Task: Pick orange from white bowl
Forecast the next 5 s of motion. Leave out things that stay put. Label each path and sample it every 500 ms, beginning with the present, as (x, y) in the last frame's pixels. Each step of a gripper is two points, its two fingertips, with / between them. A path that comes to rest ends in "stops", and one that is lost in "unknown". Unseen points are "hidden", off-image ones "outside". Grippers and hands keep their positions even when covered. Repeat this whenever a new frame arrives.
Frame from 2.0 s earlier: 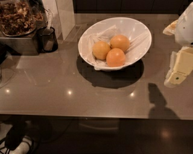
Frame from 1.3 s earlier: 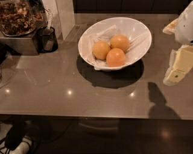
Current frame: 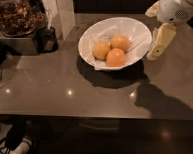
robot gripper: (150, 58)/(146, 14) (144, 53)/(139, 9) (137, 48)/(129, 6) (137, 48)/(130, 13) (133, 43)/(128, 23) (134, 47)/(127, 19) (131, 50)/(124, 21) (128, 51)/(122, 23) (126, 51)/(120, 24) (125, 51)/(118, 26) (125, 52)/(117, 27)

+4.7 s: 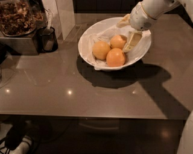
orange: (120, 44) (120, 44) (120, 44) (119, 44) (119, 44) (119, 45) (118, 45) (117, 45) (119, 43) (122, 41) (126, 38)
robot gripper: (124, 51)/(117, 26) (125, 52)/(117, 27) (126, 53)/(117, 28) (126, 54)/(117, 30) (125, 55)/(117, 32) (124, 56)/(116, 33) (123, 55)/(116, 34) (122, 54)/(116, 36) (123, 53)/(119, 34) (125, 50)/(122, 31) (128, 48)/(125, 28)

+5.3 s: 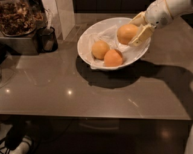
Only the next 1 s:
orange: (128, 35) (134, 32) (140, 32)
robot gripper: (130, 45)/(128, 25) (135, 44)/(133, 22) (141, 45)/(139, 21)

